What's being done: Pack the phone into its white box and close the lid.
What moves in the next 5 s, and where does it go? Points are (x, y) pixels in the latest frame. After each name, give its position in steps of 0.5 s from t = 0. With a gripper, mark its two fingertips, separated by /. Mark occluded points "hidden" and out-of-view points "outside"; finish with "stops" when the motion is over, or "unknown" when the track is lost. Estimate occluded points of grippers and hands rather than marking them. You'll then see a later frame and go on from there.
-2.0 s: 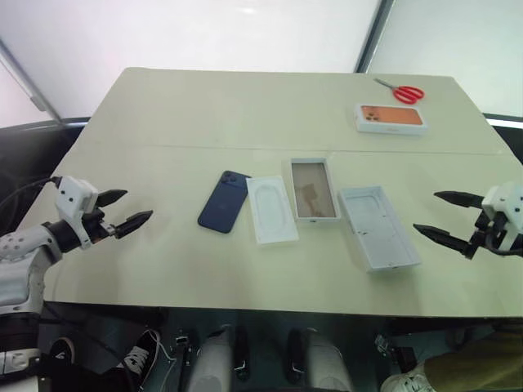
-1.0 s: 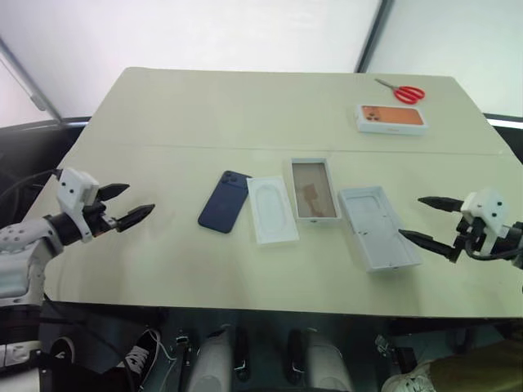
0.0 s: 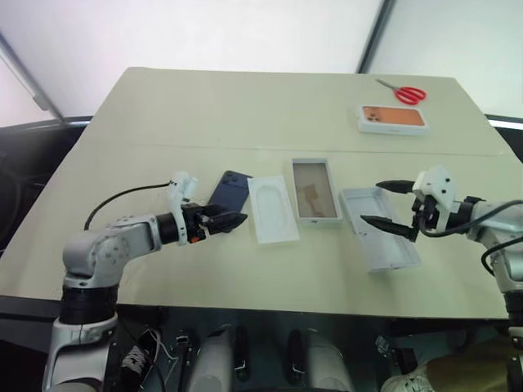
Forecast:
white insert tray: (272, 210) (272, 210) (274, 210) (283, 202) (279, 196) (253, 158) (248, 152) (261, 162) (275, 171) (289, 191) (290, 203)
white box base: (315, 191) (315, 191) (315, 191) (318, 191) (319, 191) (316, 190) (307, 199) (298, 202) (288, 205) stops
left gripper: (228, 209)/(248, 216) (256, 225)/(265, 225) (269, 221)/(277, 219) (271, 218)/(275, 216) (262, 215)/(265, 213) (242, 180)/(244, 179) (239, 174)/(241, 171) (250, 183)/(252, 181) (261, 193)/(263, 191) (273, 207)/(276, 206) (272, 203)/(281, 199)
right gripper: (375, 185)/(360, 216) (367, 186)/(353, 220) (348, 196)/(339, 232) (343, 194)/(335, 231) (341, 190)/(332, 227) (315, 207)/(312, 234) (305, 226)/(302, 232) (326, 213)/(319, 232) (346, 200)/(336, 233) (348, 195)/(335, 228) (337, 186)/(324, 217)

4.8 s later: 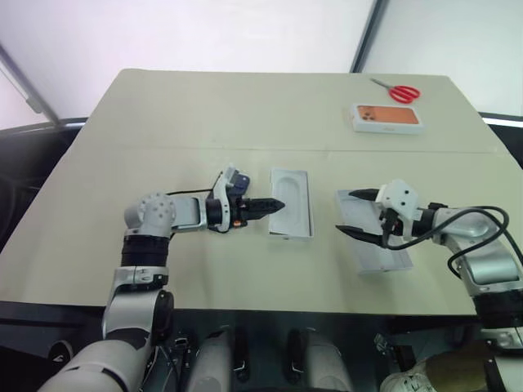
white insert tray: (290, 203) (289, 203) (290, 203) (290, 203) (290, 203) (292, 204) (304, 206) (315, 208) (317, 208) (316, 206) (313, 205)
white box base: (290, 205) (290, 205) (290, 205) (290, 205) (290, 205) (292, 205) (304, 208) (315, 210) (317, 210) (316, 209) (313, 207)
white box lid with blue phone picture: (373, 230) (373, 230) (373, 230) (373, 230) (373, 230) (374, 231) (383, 232) (392, 234) stops
left gripper: (275, 208)/(285, 204) (267, 196)/(276, 191) (238, 191)/(257, 195) (237, 194)/(259, 202) (247, 200)/(257, 204) (257, 204)/(259, 205) (273, 204)/(275, 206) (289, 205)/(291, 207) (290, 205)/(292, 206) (282, 202)/(284, 204) (266, 197)/(268, 198)
right gripper: (348, 194)/(335, 226) (321, 175)/(308, 202) (292, 199)/(288, 206) (287, 201)/(285, 203) (305, 200)/(303, 202) (320, 204)/(318, 205) (330, 206)/(328, 208) (339, 207)/(338, 210) (340, 206)/(339, 209) (338, 199)/(336, 201) (333, 189)/(332, 190)

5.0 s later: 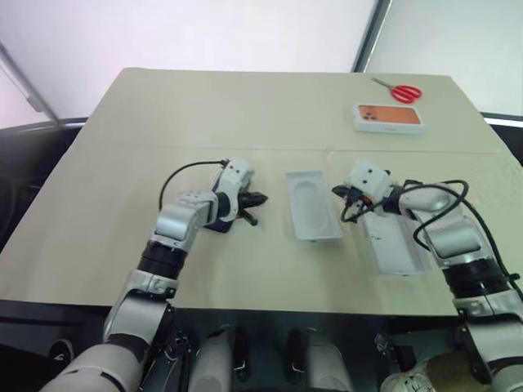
dark blue phone: (224, 202) (224, 202) (224, 202) (225, 201) (226, 202) (228, 202) (226, 189) (226, 178) (232, 180) stops
white insert tray: (313, 205) (313, 206) (312, 206) (312, 207) (312, 207) (312, 207) (312, 207) (312, 206) (311, 206) (305, 203) (287, 202)
white box base: (313, 207) (313, 208) (312, 208) (312, 208) (312, 208) (312, 208) (312, 208) (312, 208) (311, 207) (305, 205) (287, 203)
left gripper: (266, 197)/(268, 198) (245, 198)/(252, 197) (224, 200)/(236, 197) (217, 202)/(235, 198) (223, 206)/(238, 203) (228, 209)/(235, 207) (230, 198)/(233, 196) (232, 186)/(235, 184) (239, 188)/(241, 186) stops
right gripper: (333, 189)/(332, 190) (298, 194)/(296, 196) (262, 199)/(261, 202) (241, 202)/(240, 204) (242, 202)/(241, 204) (243, 203)/(242, 206) (254, 192)/(248, 208) (282, 197)/(278, 226) (312, 225)/(313, 244) (309, 229)/(308, 236) (290, 223)/(288, 239)

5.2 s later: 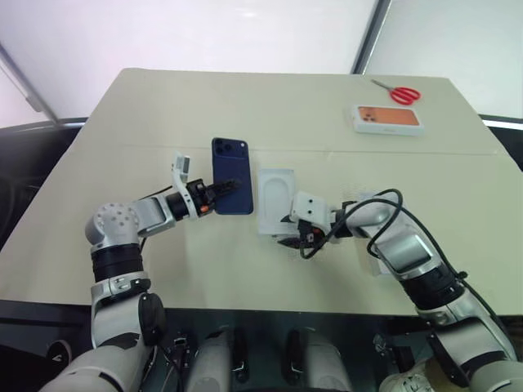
dark blue phone: (232, 176) (245, 181) (267, 193) (274, 195) (278, 199) (278, 201) (284, 201) (311, 206) (335, 212) stops
white box base: (277, 203) (281, 203) (278, 203) (277, 202) (279, 202) (279, 203) (285, 203) (311, 207) (336, 213) stops
white box lid with blue phone picture: (392, 234) (392, 234) (392, 234) (392, 234) (392, 234) (392, 234) (395, 234) (402, 238) (409, 243) (413, 243) (423, 245)
left gripper: (239, 185)/(242, 182) (252, 190)/(254, 188) (272, 200)/(276, 198) (276, 196)/(292, 186) (265, 195)/(277, 188) (245, 202)/(251, 199) (261, 208)/(263, 211) (287, 210)/(288, 212) (311, 216)/(312, 219) (302, 212)/(304, 214) (260, 198)/(265, 204)
right gripper: (280, 220)/(277, 242) (279, 206)/(273, 234) (321, 190)/(313, 218) (329, 191)/(321, 218) (326, 192)/(317, 219) (315, 193)/(310, 206) (306, 201)/(306, 204) (334, 214)/(333, 216) (360, 220)/(360, 222) (363, 223)/(362, 226) (378, 222)/(373, 229)

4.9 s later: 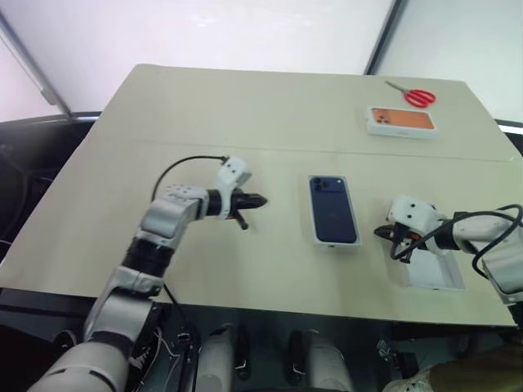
dark blue phone: (333, 210) (330, 209) (330, 209) (330, 209) (326, 208) stops
white box base: (333, 212) (330, 211) (330, 211) (330, 211) (326, 209) stops
white box lid with blue phone picture: (423, 246) (423, 243) (422, 243) (422, 243) (405, 233) (366, 151) (308, 152) (288, 189) (292, 194) (302, 190) (311, 186)
left gripper: (266, 200)/(268, 202) (237, 192)/(252, 216) (246, 184)/(259, 214) (253, 184)/(264, 219) (254, 180)/(266, 215) (247, 178)/(262, 209) (252, 171)/(271, 196) (262, 185)/(267, 192) (279, 190)/(281, 193) (289, 186)/(291, 188) (299, 181)/(301, 184)
right gripper: (375, 230)/(373, 233) (389, 190)/(370, 216) (393, 223)/(364, 231) (396, 233)/(368, 240) (382, 232)/(372, 234) (354, 148)/(349, 146) (302, 146)/(297, 143) (284, 180)/(279, 176) (291, 185)/(286, 181) (306, 185)/(301, 178) (321, 185)/(315, 176)

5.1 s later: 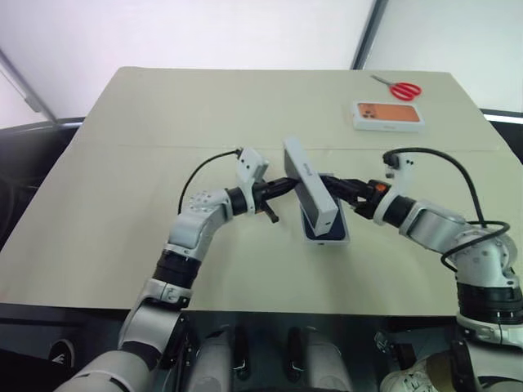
white box lid with blue phone picture: (310, 186) (307, 187) (305, 187) (303, 192) (306, 199) (306, 201) (305, 201) (310, 201) (328, 201) (329, 204) (324, 206)
left gripper: (297, 180)/(298, 182) (296, 173)/(298, 175) (295, 166)/(297, 168) (300, 166)/(302, 169) (305, 168)/(307, 170) (284, 172)/(286, 175) (278, 189)/(279, 192) (283, 201)/(285, 204) (301, 204)/(302, 206) (301, 204)/(302, 206) (297, 206)/(298, 207)
right gripper: (321, 186)/(315, 176) (320, 189)/(312, 193) (318, 191)/(309, 211) (332, 186)/(326, 203) (360, 176)/(362, 184) (354, 175)/(352, 180) (342, 191)/(340, 193) (338, 190)/(337, 193) (350, 190)/(349, 193) (351, 195)/(350, 198) (346, 199)/(345, 202)

